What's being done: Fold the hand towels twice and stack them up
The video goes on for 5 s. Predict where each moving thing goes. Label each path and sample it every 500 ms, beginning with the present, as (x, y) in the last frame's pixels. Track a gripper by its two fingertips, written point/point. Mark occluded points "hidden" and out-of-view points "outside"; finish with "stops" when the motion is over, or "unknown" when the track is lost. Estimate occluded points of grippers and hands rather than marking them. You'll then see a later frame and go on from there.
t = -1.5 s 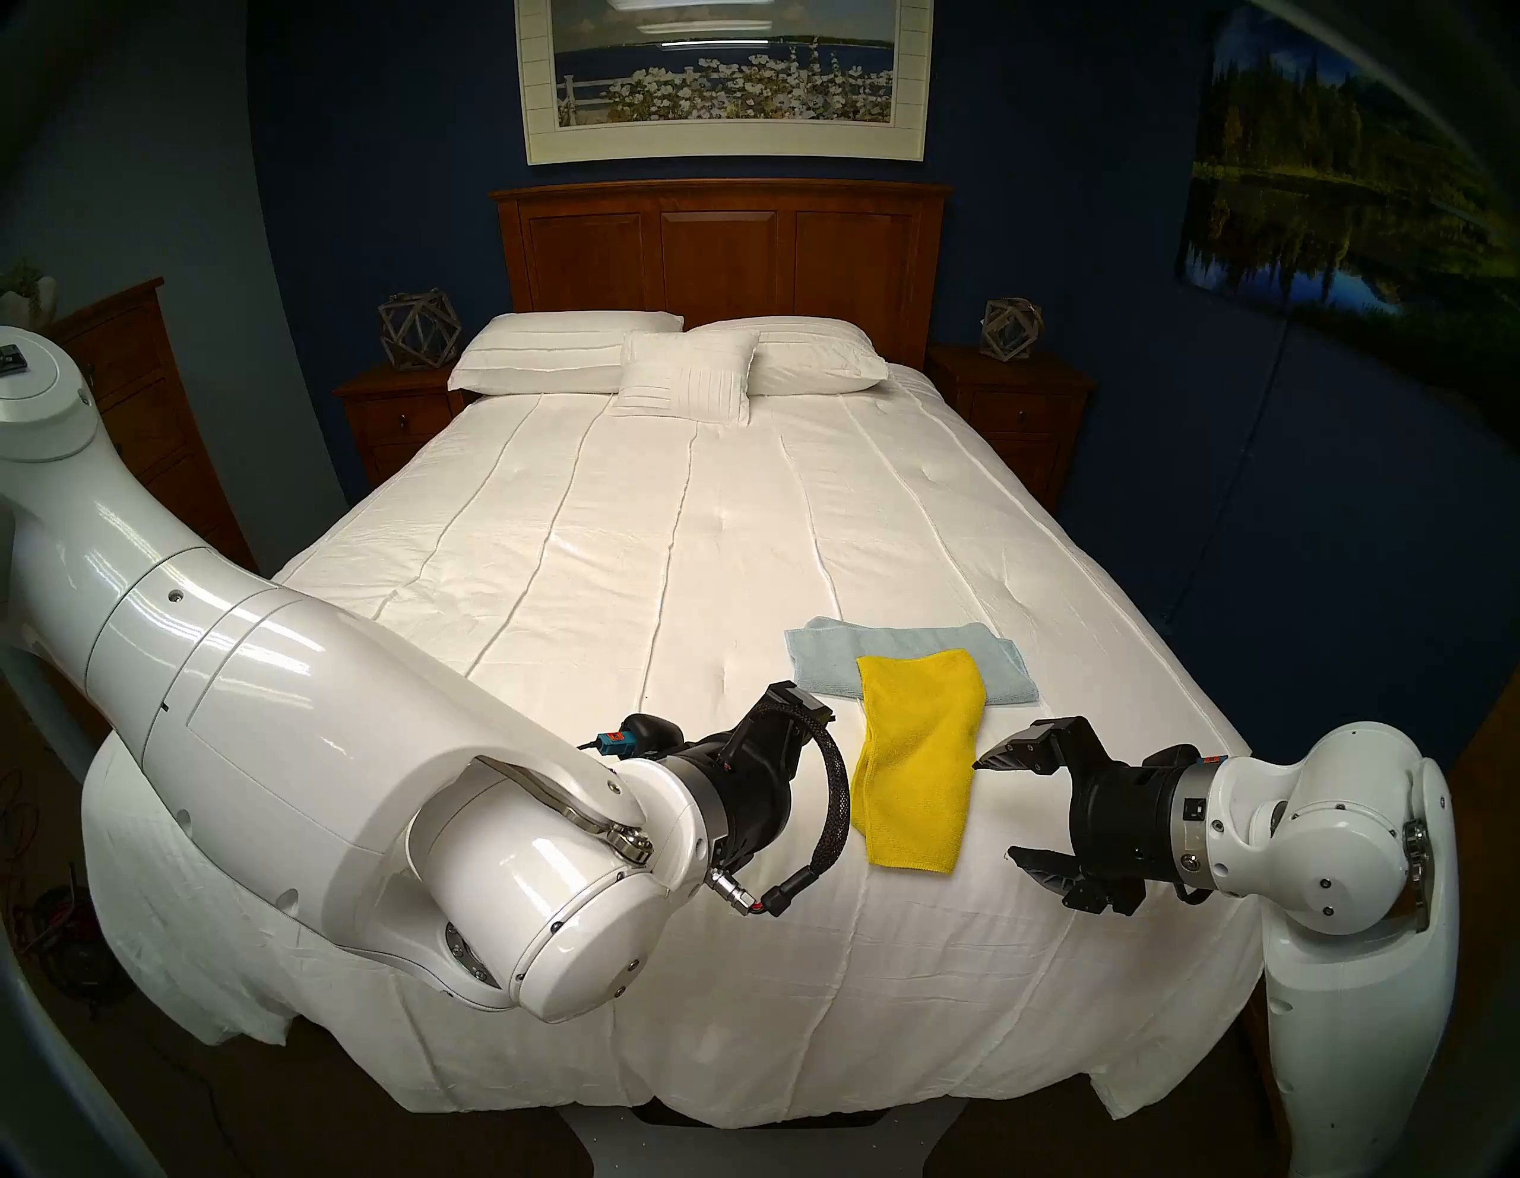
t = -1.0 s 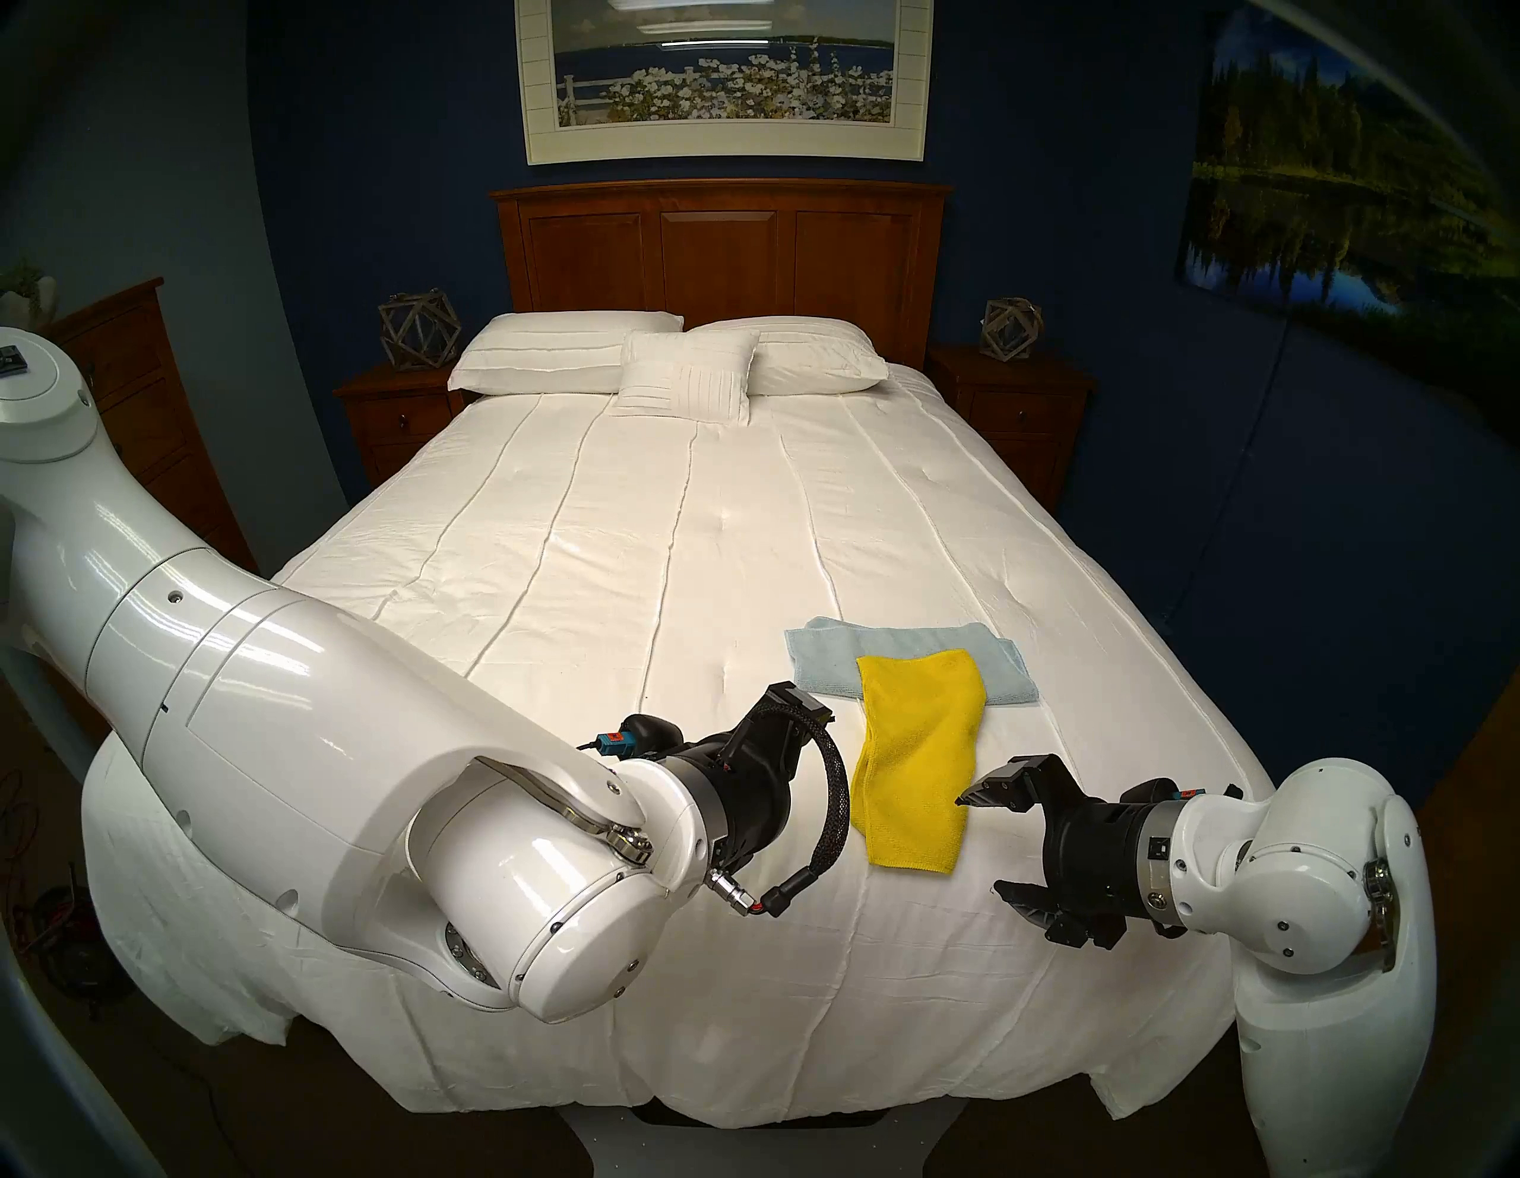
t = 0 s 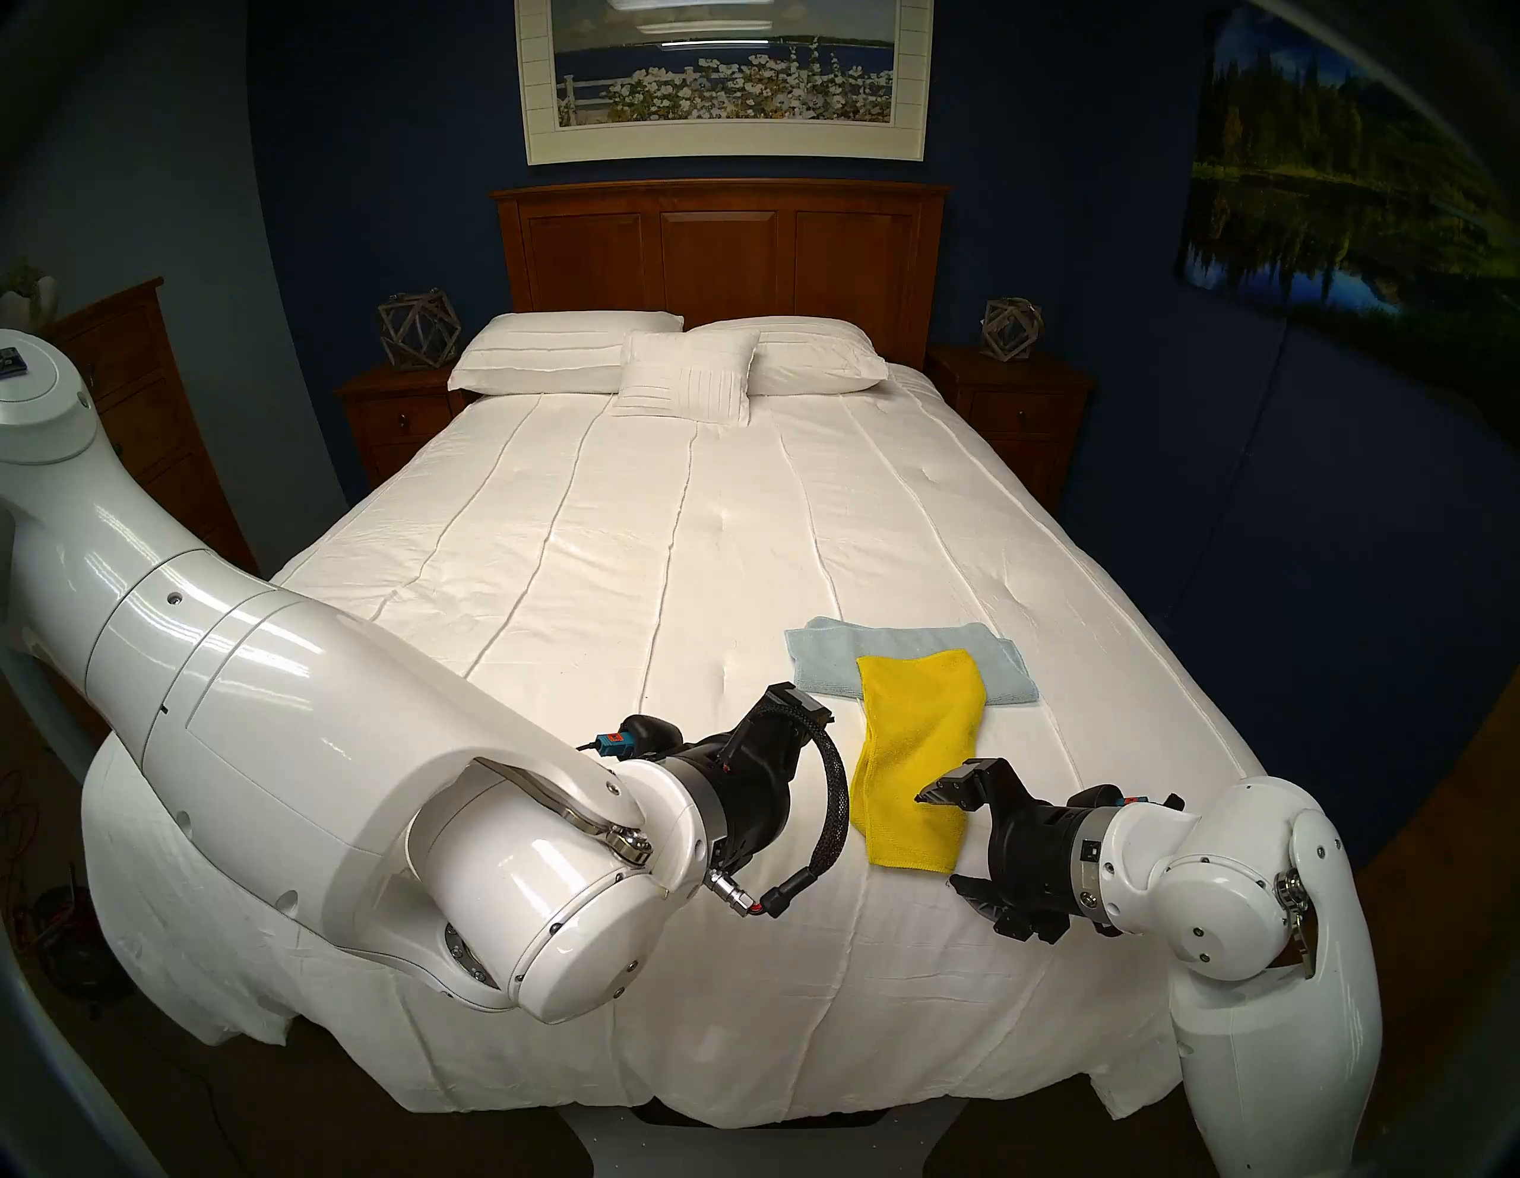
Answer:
yellow hand towel: (917, 758) (919, 758) (921, 758) (925, 761) (926, 749) (926, 736) (924, 724) (926, 714) (927, 704) stops
robot's right gripper: (949, 876)/(918, 798) (942, 874)/(912, 797) (939, 851)/(929, 827) (947, 856)/(946, 853) (960, 814)/(959, 811) (955, 765)/(954, 762) (953, 719)/(953, 716) (951, 689)/(951, 687) (949, 674)/(948, 670) (974, 687)/(957, 636) (1004, 688)/(982, 619)

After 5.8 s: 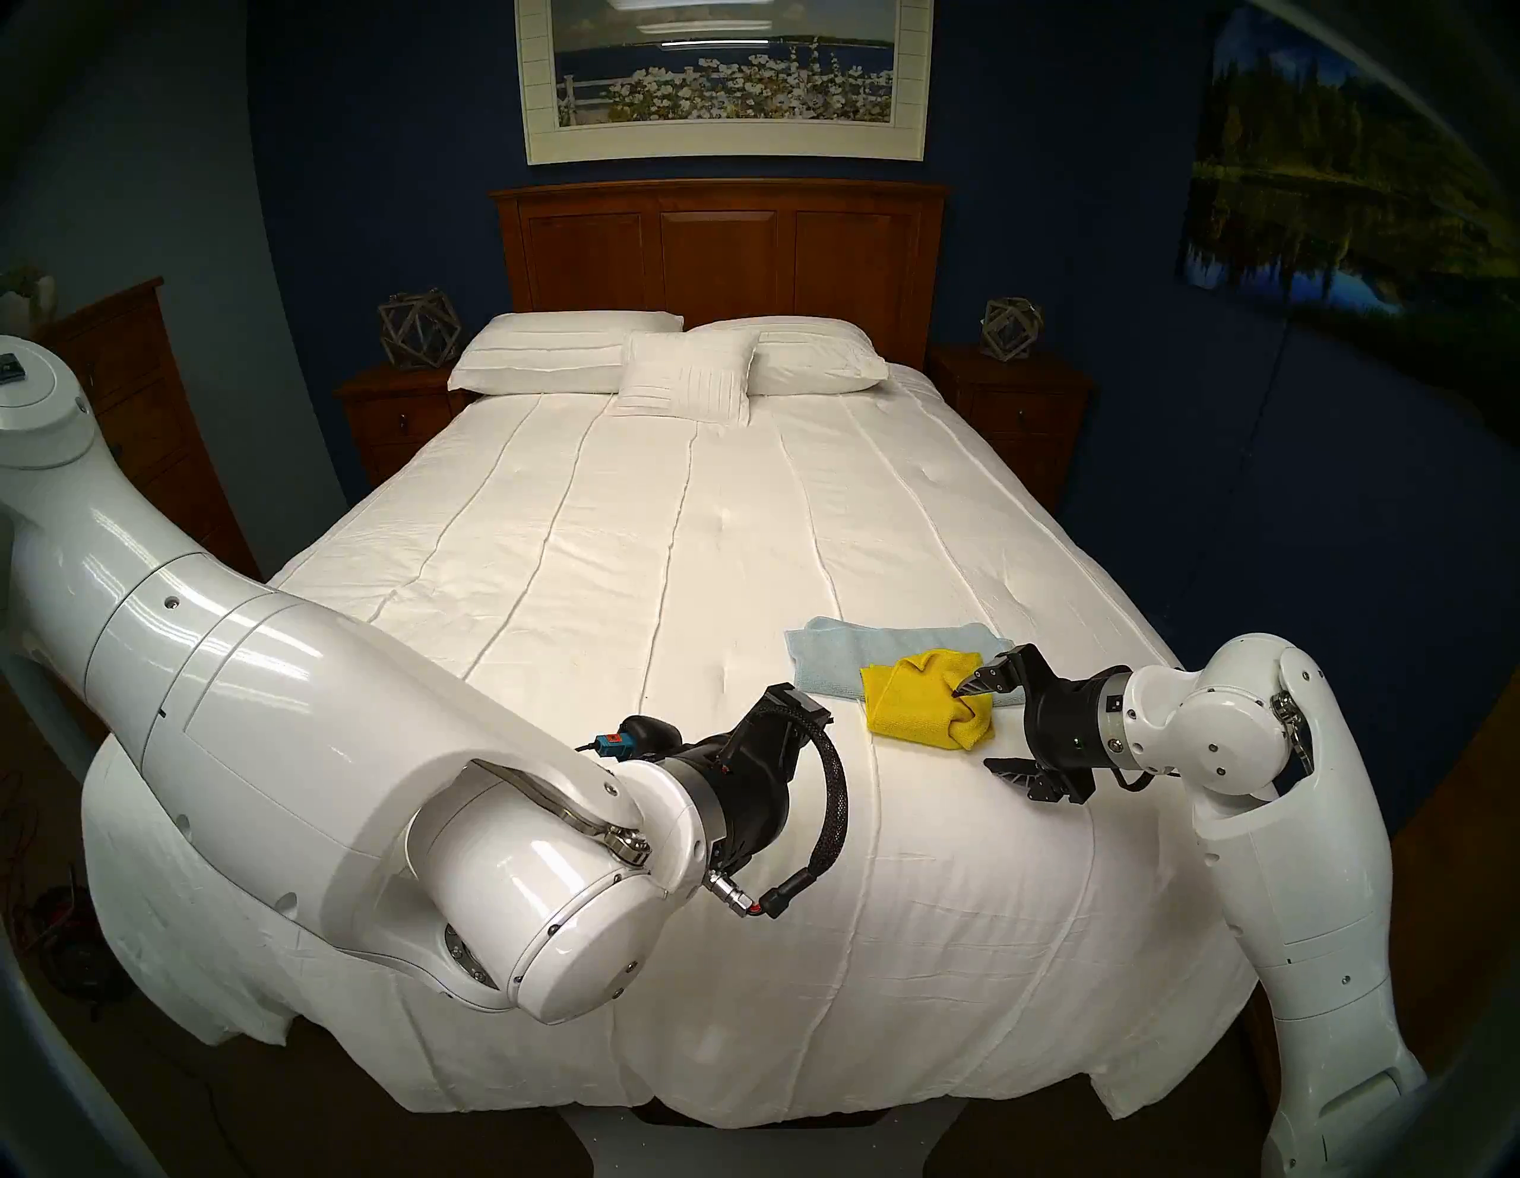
robot's right gripper: (983, 761)/(953, 694) (983, 753)/(962, 702) (979, 759)/(963, 723) (984, 750)/(974, 726) (997, 730)/(996, 728) (1000, 722)/(1000, 720) (996, 711)/(996, 709) (1009, 731)/(1009, 728) (1011, 742)/(1010, 739) (1027, 785)/(1010, 709) (992, 788)/(977, 713)

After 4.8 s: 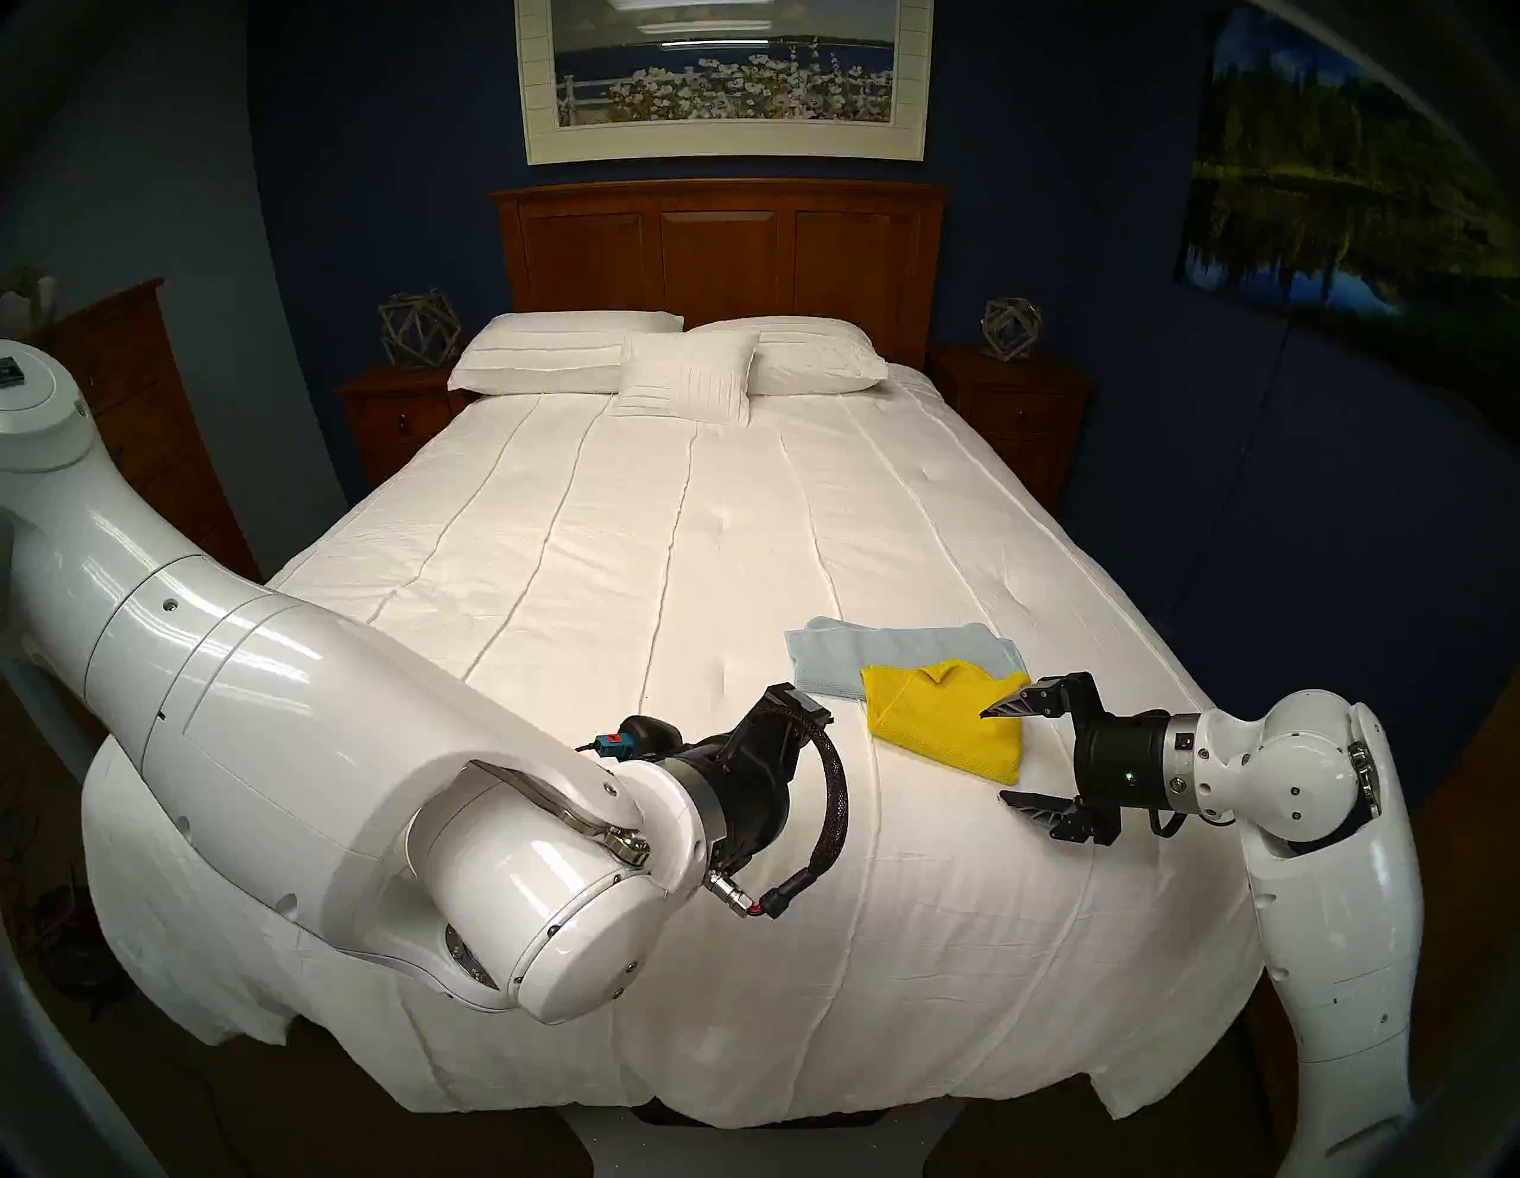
yellow hand towel: (948, 717) (944, 715) (941, 712) (935, 706) (917, 687) (886, 670) (813, 659) (740, 648) (676, 640) (646, 646) (687, 683)
robot's left gripper: (781, 798)/(822, 721) (781, 798)/(822, 721) (781, 798)/(822, 721) (781, 798)/(822, 721) (781, 798)/(822, 721) (714, 799)/(753, 722) (659, 780)/(693, 701) (656, 765)/(688, 686) (652, 766)/(684, 685) (650, 770)/(682, 690) (667, 767)/(702, 687)
robot's right gripper: (997, 791)/(981, 715) (985, 779)/(971, 706) (971, 755)/(963, 708) (958, 742)/(955, 729) (921, 689)/(920, 686) (883, 661)/(882, 658) (822, 623)/(821, 621) (751, 597)/(751, 594) (666, 577)/(665, 574) (642, 591)/(641, 588) (715, 676)/(713, 674)

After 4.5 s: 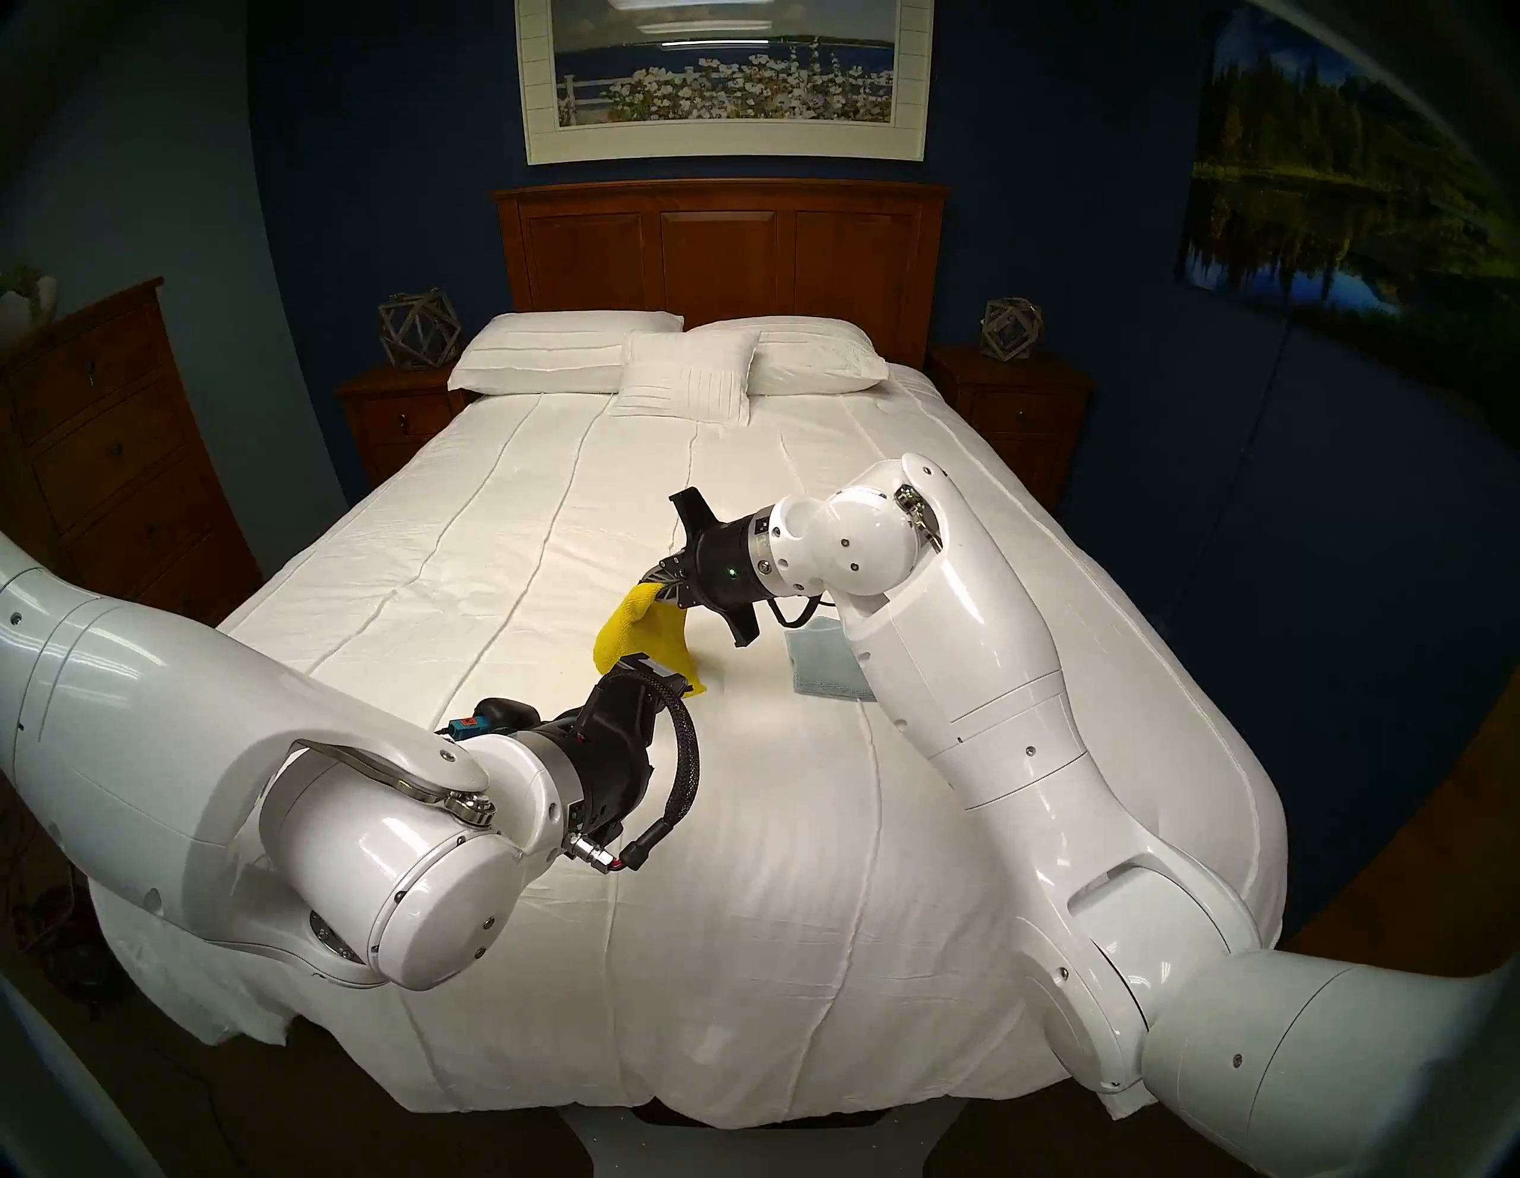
yellow hand towel: (646, 646) (687, 683) (724, 717) (746, 739) (756, 749) stops
robot's left gripper: (650, 770)/(682, 690) (667, 767)/(702, 687) (672, 770)/(707, 691) (673, 772)/(708, 692) (676, 770)/(712, 691) (682, 770)/(717, 690) (683, 776)/(718, 697) (679, 775)/(714, 695) stops
robot's right gripper: (642, 591)/(641, 588) (715, 676)/(713, 674) (747, 732)/(745, 730) (779, 771)/(772, 760) (834, 818)/(794, 757) (884, 799)/(846, 730) (865, 773)/(833, 706) (856, 735)/(827, 667) (865, 715)/(837, 646) (845, 724)/(817, 659) (834, 714)/(809, 650)

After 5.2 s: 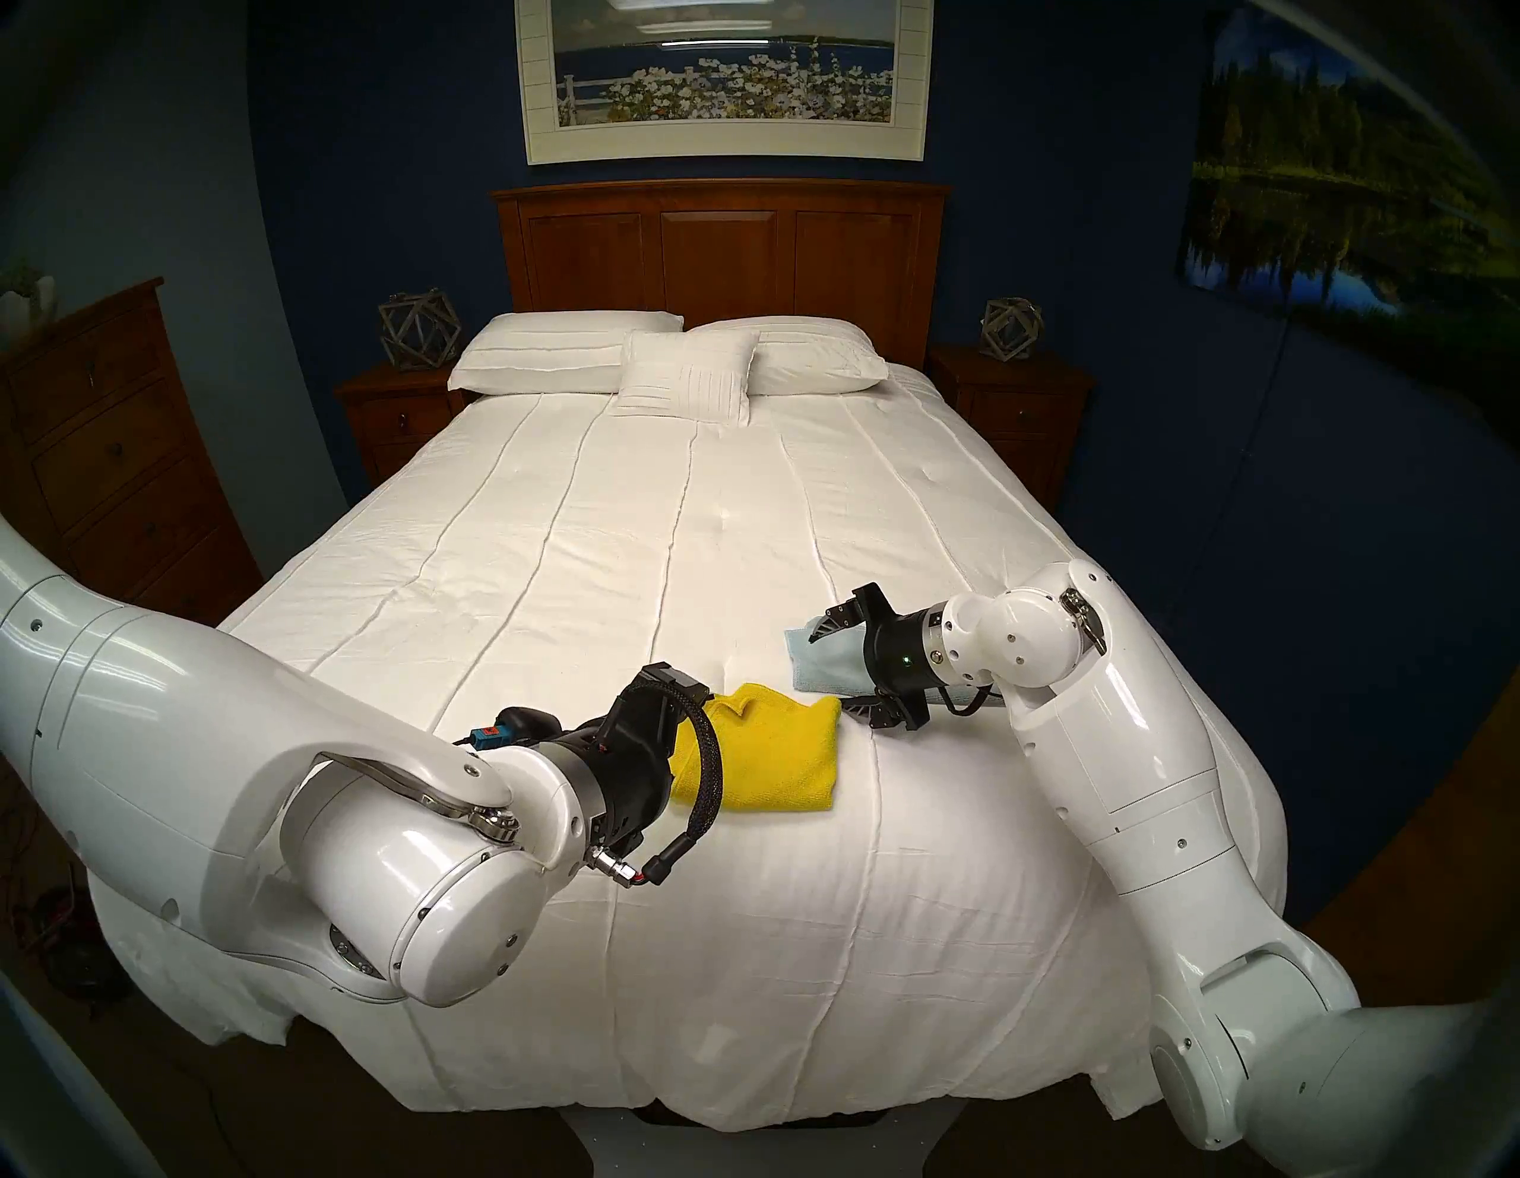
light blue hand towel: (910, 663) (910, 663) (910, 663) (910, 663) (911, 662) (915, 662) (919, 661) (926, 658) (945, 656) (959, 657) (969, 659)
robot's right gripper: (834, 702)/(810, 640) (838, 683)/(817, 624) (828, 693)/(806, 635) (824, 692)/(806, 647) (830, 698)/(820, 671) (848, 667)/(848, 664) (881, 641)/(881, 639) (920, 646)/(920, 643) (958, 649)/(959, 647) (983, 677)/(983, 674) (992, 685)/(993, 683)

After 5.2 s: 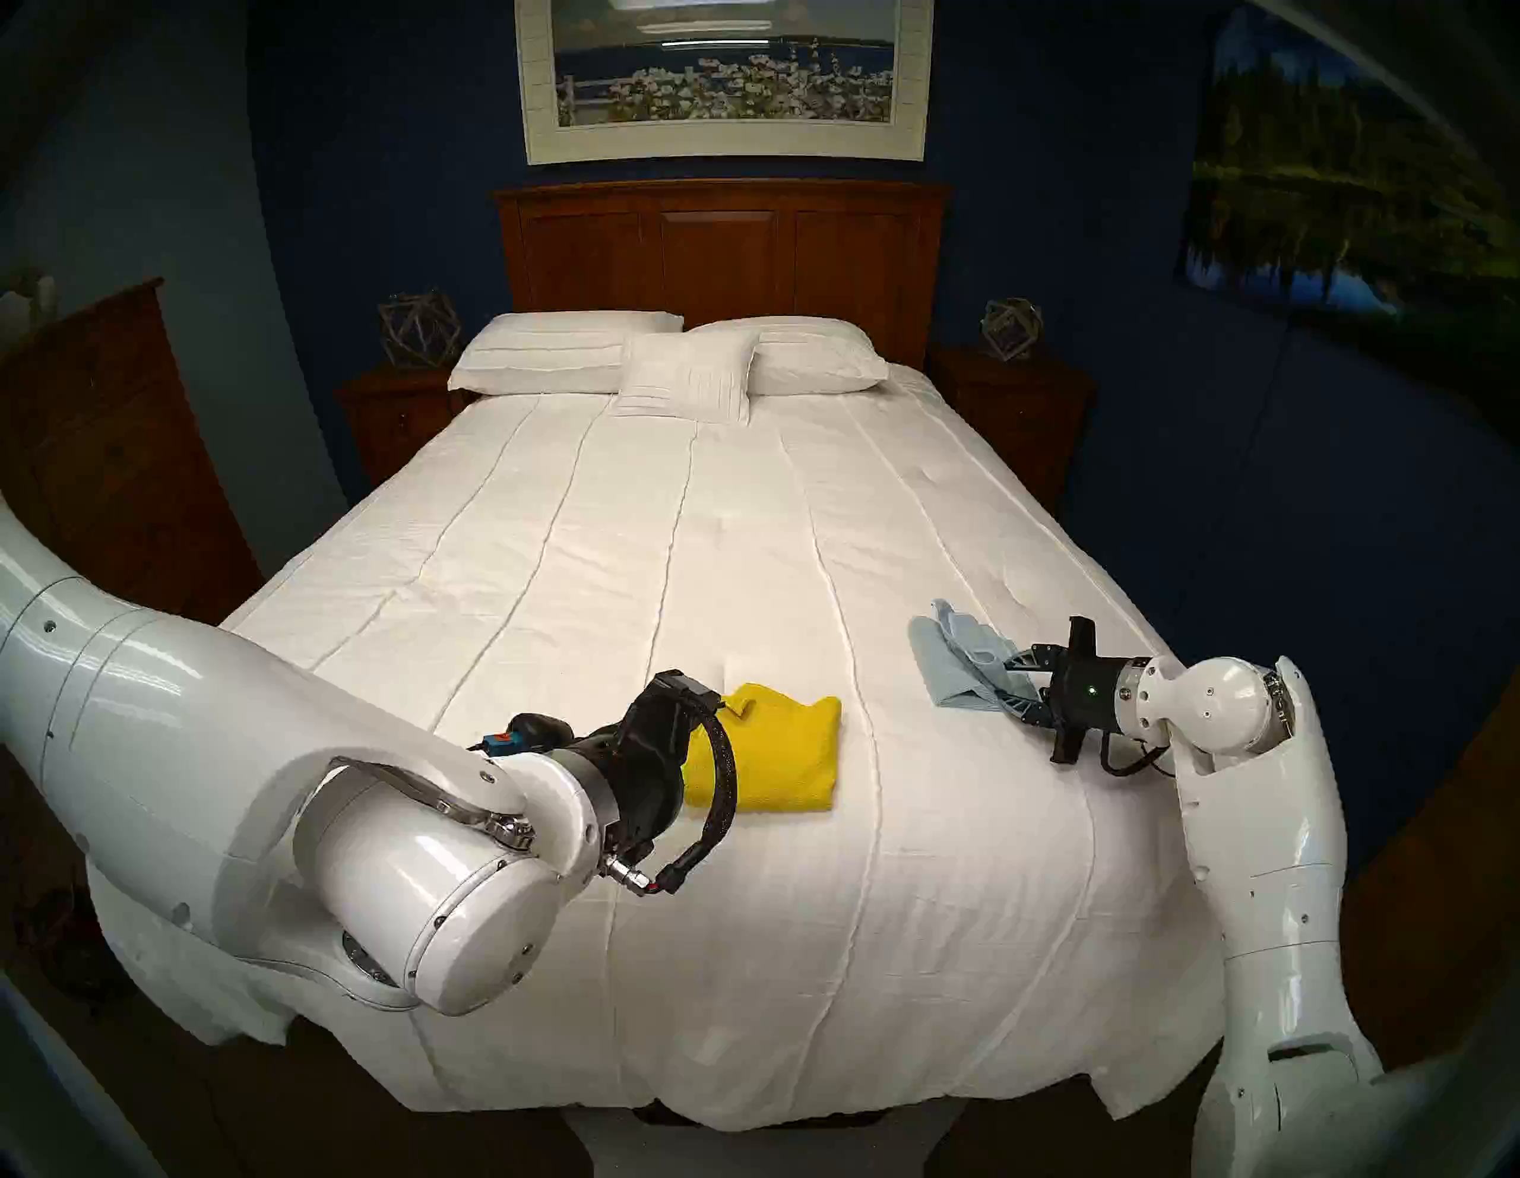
robot's right gripper: (997, 683)/(998, 675) (996, 708)/(1009, 643) (1019, 708)/(1027, 640) (1063, 735)/(1050, 664) (1050, 766)/(1027, 701) (1055, 754)/(1030, 691) (1040, 732)/(1023, 666) (1025, 726)/(1010, 662) (1018, 701)/(1004, 637) (1016, 688)/(1005, 624) (1019, 683)/(1007, 618)

